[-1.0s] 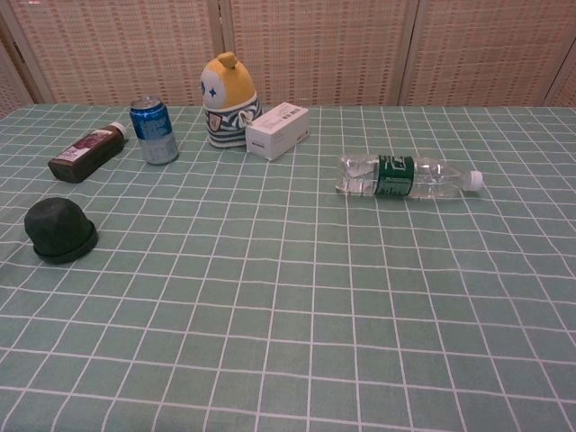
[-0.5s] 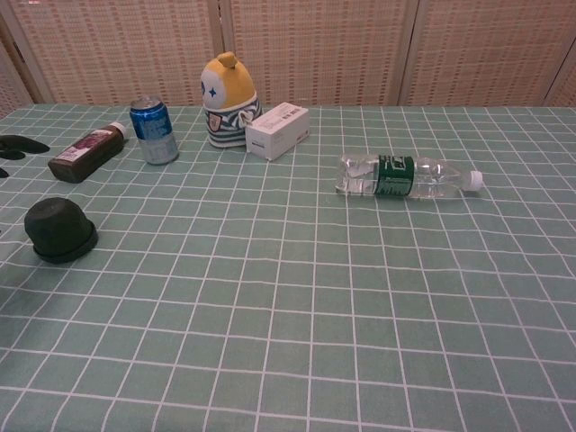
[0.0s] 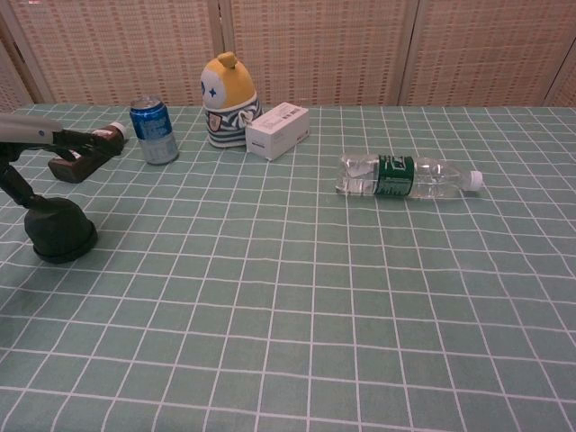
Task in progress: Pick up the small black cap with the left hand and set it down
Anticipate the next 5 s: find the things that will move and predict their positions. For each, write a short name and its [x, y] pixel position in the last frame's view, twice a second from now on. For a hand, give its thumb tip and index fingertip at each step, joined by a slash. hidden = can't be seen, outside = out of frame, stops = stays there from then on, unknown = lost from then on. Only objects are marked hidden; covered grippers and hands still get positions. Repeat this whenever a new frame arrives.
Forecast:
small black cap: [58, 227] [58, 227] [57, 227] [55, 228] [48, 232] [50, 221] [95, 155] [86, 88] [72, 176] [27, 199] [29, 189]
round black tray: [66, 241] [66, 241] [66, 241] [64, 243] [57, 246] [60, 234] [120, 164] [121, 90] [96, 186] [36, 211] [41, 201]
left robot hand: [48, 207]/[121, 152] [47, 230]/[117, 188] [43, 248]/[104, 206] [44, 252]/[98, 214] [39, 255]/[86, 226] [41, 242]/[86, 213] [98, 164]/[131, 139] [90, 84]/[123, 57] [67, 188]/[112, 155] [16, 222]/[68, 190] [20, 212]/[69, 178]

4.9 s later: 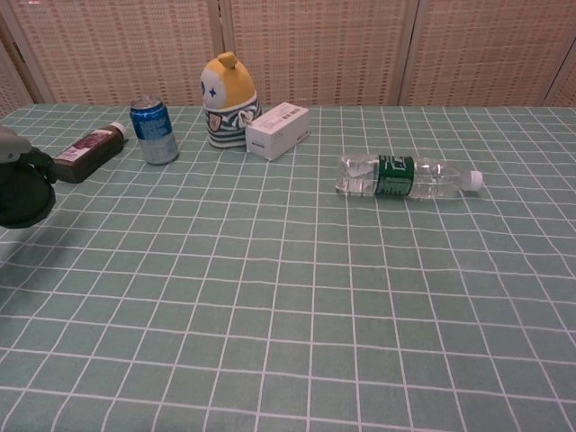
small black cap: [14, 192] [87, 180] [85, 185] [70, 214] [62, 226] [59, 227] [60, 225] [63, 224] [61, 213] [34, 202] [1, 216]
round black tray: [23, 203] [113, 192] [112, 197] [85, 227] [70, 240] [68, 240] [68, 239] [71, 238] [75, 239] stops
left robot hand: [3, 216]/[54, 182] [88, 195]/[130, 161] [83, 204]/[130, 167] [66, 239]/[111, 203] [57, 255]/[110, 209] [55, 253]/[118, 197] [48, 243]/[107, 192] [45, 238]/[93, 198] [44, 227]/[84, 191] [23, 215]/[55, 180] [0, 226]/[22, 186]

